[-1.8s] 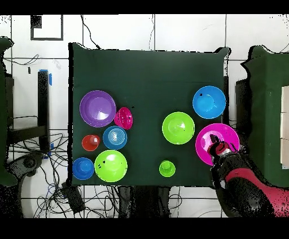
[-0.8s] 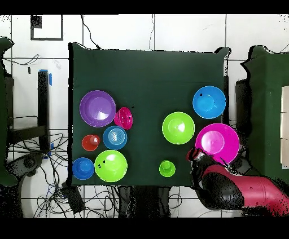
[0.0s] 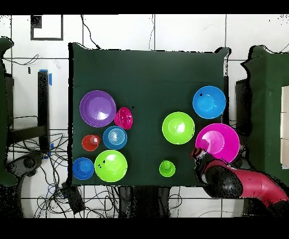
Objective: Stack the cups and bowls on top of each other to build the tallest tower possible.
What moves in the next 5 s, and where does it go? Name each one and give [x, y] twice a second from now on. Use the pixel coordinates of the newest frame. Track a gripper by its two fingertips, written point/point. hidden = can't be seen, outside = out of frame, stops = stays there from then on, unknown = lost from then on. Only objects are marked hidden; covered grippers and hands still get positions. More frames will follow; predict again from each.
gripper: [196, 148]/[202, 153] [200, 143]/[206, 149] [200, 142]/[205, 147] [198, 141]/[203, 147] [202, 141]/[207, 147] [211, 141]/[216, 147] [208, 137]/[213, 143] [200, 135]/[204, 140] [193, 133]/[198, 139] [186, 132]/[190, 138] [181, 133]/[186, 138]

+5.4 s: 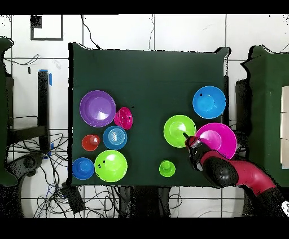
gripper: [188, 135]/[192, 139] [210, 141]/[215, 146] [212, 140]/[217, 146] [200, 138]/[205, 144] [199, 135]/[204, 140] [207, 133]/[212, 139] [208, 132]/[213, 138] [205, 130]/[209, 136] [204, 130]/[208, 135] [204, 130]/[208, 135] [213, 130]/[217, 136]

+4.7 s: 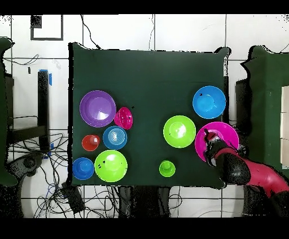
large pink bowl: [216, 143] [216, 143] [216, 143] [216, 143] [216, 143] [216, 143] [216, 143] [216, 140] [215, 137] stops
gripper: [209, 130]/[214, 136] [216, 130]/[220, 136] [214, 129]/[218, 135] [210, 129]/[214, 135] [207, 128]/[211, 134] [207, 127]/[211, 133] [205, 125]/[209, 130] [199, 118]/[203, 124] [200, 116]/[204, 121] [202, 117]/[203, 118] [204, 117]/[205, 119]

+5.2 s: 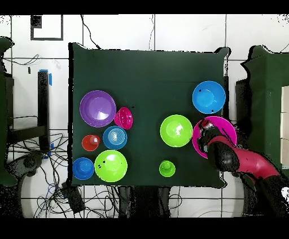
large pink bowl: [214, 138] [220, 146] [217, 144] [210, 143] [200, 143] [195, 144] [195, 141] [187, 137] [173, 131] [161, 122] [151, 109]
gripper: [206, 119]/[207, 120] [216, 132]/[216, 132] [215, 136]/[215, 136] [208, 138]/[208, 138] [200, 141]/[200, 141] [200, 145]/[200, 145] [201, 144]/[201, 144] [190, 139]/[190, 139] [177, 132]/[177, 132] [164, 121]/[164, 121] [152, 105]/[152, 105]

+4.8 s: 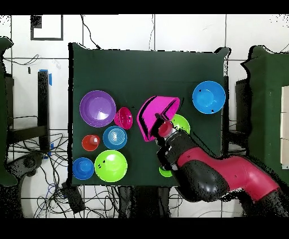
large pink bowl: [156, 116] [146, 102] [139, 90] [135, 83] [138, 84] [147, 85] [143, 87] [135, 82] [131, 77] [132, 75] [135, 74]
gripper: [159, 115]/[159, 115] [147, 99]/[147, 99] [138, 83]/[138, 83] [137, 79]/[137, 79] [143, 82]/[143, 82] [153, 84]/[153, 84] [150, 87]/[150, 87] [141, 82]/[141, 82] [137, 74]/[137, 74] [139, 72]/[139, 72] [140, 77]/[140, 77]

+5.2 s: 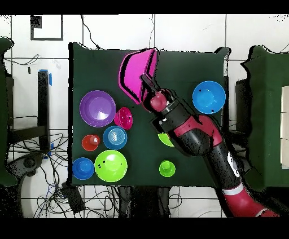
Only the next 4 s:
large pink bowl: [137, 74] [139, 74] [141, 74] [143, 75] [141, 77] [138, 78] [131, 80] [128, 84] [128, 87]
gripper: [143, 76]/[143, 76] [145, 75]/[145, 75] [147, 75]/[147, 75] [148, 75]/[148, 75] [148, 77]/[148, 77] [144, 78]/[144, 78] [138, 82]/[138, 82] [138, 89]/[138, 89] [136, 92]/[136, 92]

